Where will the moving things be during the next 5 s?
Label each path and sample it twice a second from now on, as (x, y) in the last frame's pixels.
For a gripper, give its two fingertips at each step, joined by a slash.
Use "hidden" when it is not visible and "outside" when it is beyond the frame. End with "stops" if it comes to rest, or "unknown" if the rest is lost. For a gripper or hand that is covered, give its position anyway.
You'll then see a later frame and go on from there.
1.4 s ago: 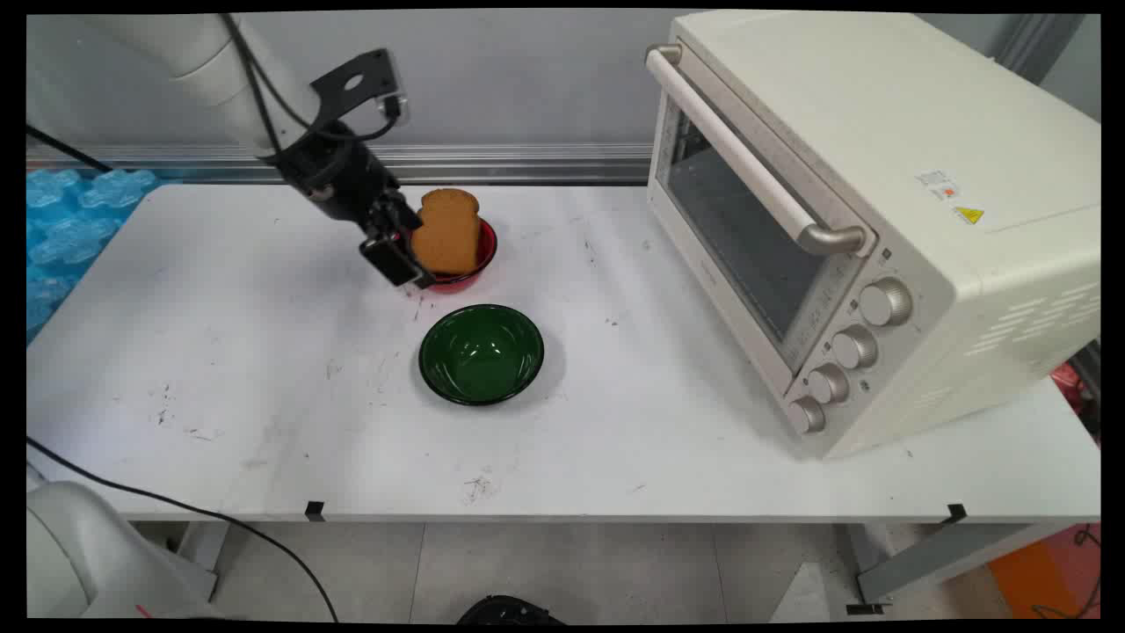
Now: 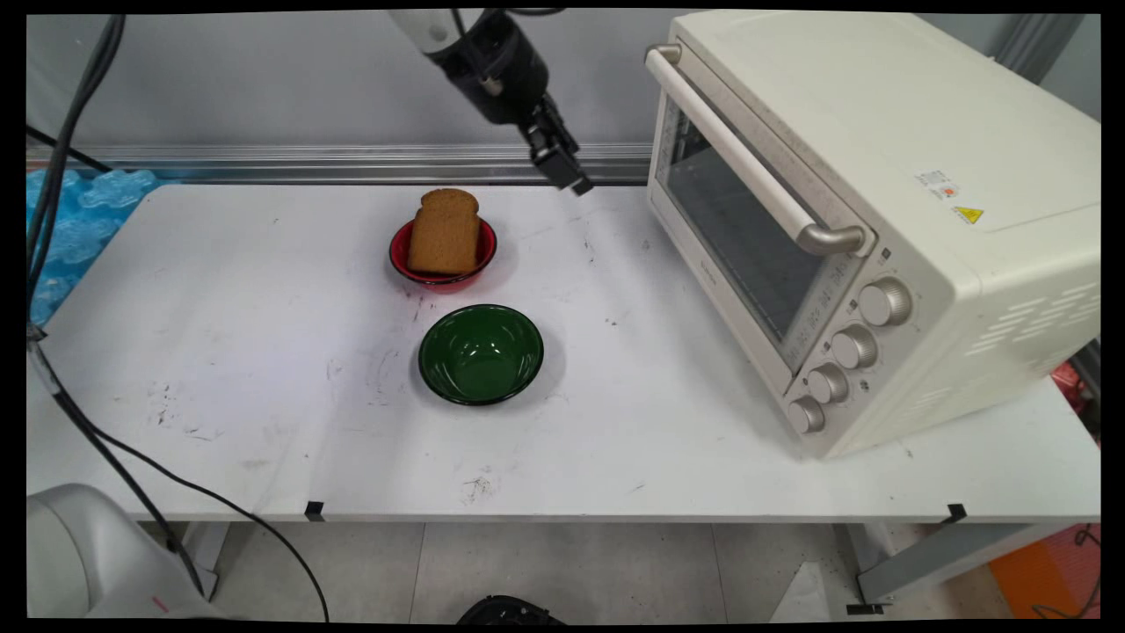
black robot gripper: (578, 195)/(592, 185) (623, 147)/(635, 138) (656, 134)/(668, 125) (672, 122)/(684, 113) (689, 105)/(702, 96) (707, 99)/(721, 90) (715, 112)/(729, 103) (723, 124)/(737, 115) (730, 129)/(744, 120) (734, 133)/(748, 123) (731, 139)/(745, 129)

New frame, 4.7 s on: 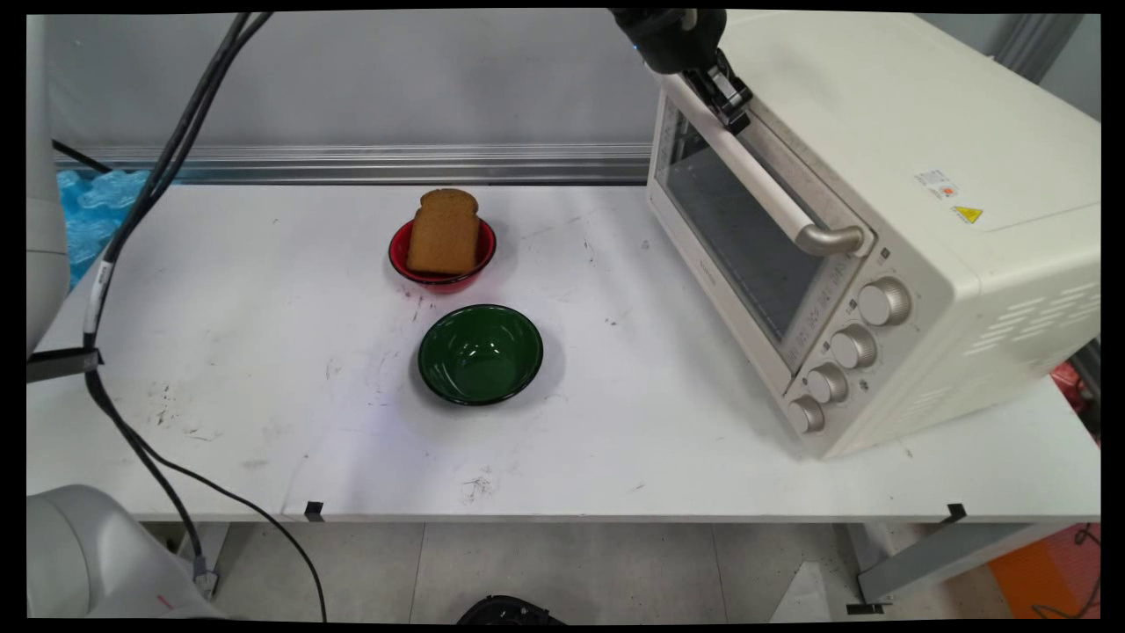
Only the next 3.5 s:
toaster oven glass door with handle: (749, 215) (745, 216) (739, 219) (717, 228) (688, 241) (664, 254) (652, 264) (647, 269)
black robot gripper: (735, 134)/(749, 123) (729, 142)/(743, 132) (719, 152)/(733, 143) (681, 174)/(695, 166) (633, 203)/(647, 194) (601, 230)/(615, 220) (579, 250)/(593, 239) (568, 258)/(582, 248)

